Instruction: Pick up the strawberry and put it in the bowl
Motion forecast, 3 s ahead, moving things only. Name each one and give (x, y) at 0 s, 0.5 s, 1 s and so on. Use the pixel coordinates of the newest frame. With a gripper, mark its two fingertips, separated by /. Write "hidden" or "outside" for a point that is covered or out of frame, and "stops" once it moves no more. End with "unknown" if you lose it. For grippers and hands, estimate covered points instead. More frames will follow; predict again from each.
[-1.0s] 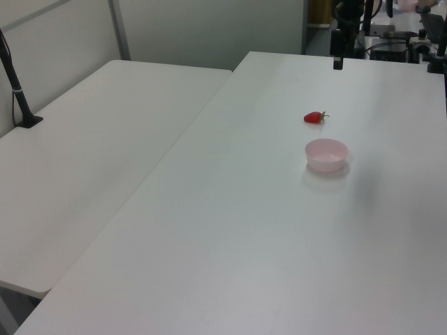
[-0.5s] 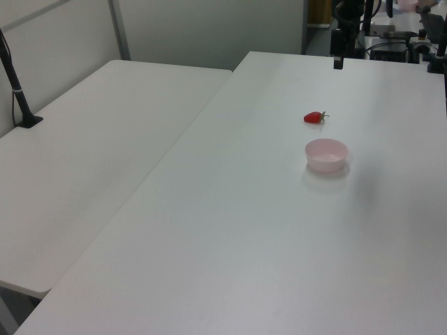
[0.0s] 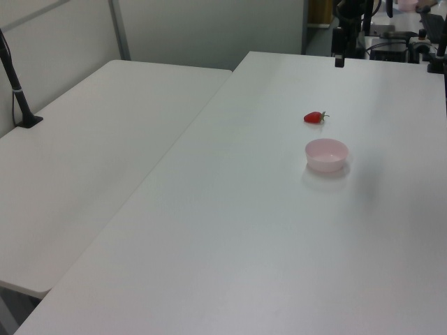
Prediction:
red strawberry: (314, 117) (314, 117) (314, 117) (313, 116) (310, 113) (324, 121) (323, 151)
gripper: (350, 53)/(340, 67) (352, 52)/(341, 65) (340, 89)/(329, 102) (324, 111)/(316, 122) (314, 112)/(309, 118) (326, 116)/(322, 124) (331, 128)/(327, 141)

